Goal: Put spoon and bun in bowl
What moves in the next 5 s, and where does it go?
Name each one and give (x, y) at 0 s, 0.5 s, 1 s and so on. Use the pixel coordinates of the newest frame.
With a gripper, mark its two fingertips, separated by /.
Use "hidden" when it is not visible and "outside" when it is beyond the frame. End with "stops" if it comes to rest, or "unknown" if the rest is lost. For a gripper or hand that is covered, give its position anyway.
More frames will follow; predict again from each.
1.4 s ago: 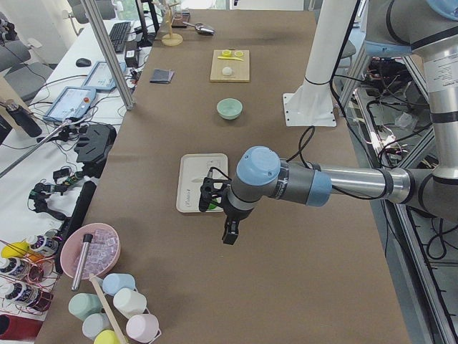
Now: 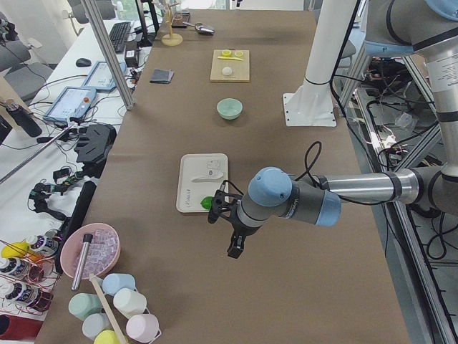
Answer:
robot's left gripper: (230, 251)/(237, 224) (229, 245)/(237, 219) (230, 243)/(237, 216) (229, 241)/(237, 214) (216, 227)/(222, 201) (192, 194)/(197, 173) (189, 182)/(193, 167) (198, 181)/(201, 170) (204, 180)/(206, 170) (205, 182)/(207, 173) (205, 179)/(206, 176)
robot's right gripper: (238, 5)/outside (238, 5)/outside (237, 3)/outside (236, 3)/outside (234, 4)/outside (223, 16)/(222, 12) (219, 38)/(219, 32) (220, 47)/(220, 41) stops

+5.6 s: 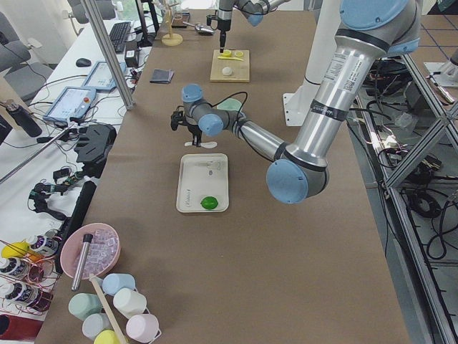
white spoon: (203, 145) (210, 126) (217, 107) (220, 104) (221, 107) (222, 109) (222, 109) hidden hidden hidden hidden
robot's left gripper: (199, 148)/(200, 145) (206, 114)/(206, 112) (215, 104)/(215, 102) (219, 104)/(219, 101) (218, 106)/(219, 98) (217, 105)/(218, 92) (214, 101)/(216, 86) (202, 117)/(208, 102) (194, 125)/(203, 110) (195, 129)/(203, 113) (192, 147)/(201, 131)
robot's right gripper: (222, 52)/(222, 46) (227, 61)/(226, 55) (229, 67)/(229, 60) (228, 70)/(228, 63) (226, 72)/(226, 66) (227, 71)/(227, 69) (223, 73)/(223, 72) (224, 90)/(224, 89) (227, 102)/(227, 100) (222, 90)/(224, 84) (217, 55)/(217, 49)

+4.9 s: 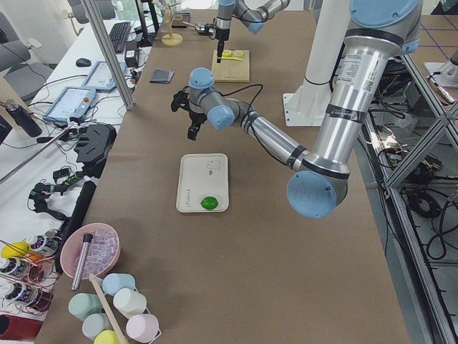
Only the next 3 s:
robot's left gripper: (193, 139)/(201, 124) (190, 167)/(200, 151) (196, 204)/(207, 184) (212, 241)/(219, 218) (210, 247)/(216, 223) (202, 240)/(209, 217) (202, 241)/(209, 217)
robot's right gripper: (219, 64)/(220, 58) (213, 34)/(212, 28) (212, 15)/(210, 8) (213, 9)/(211, 3) (214, 9)/(212, 2) (215, 9)/(213, 3) (217, 10)/(216, 4)

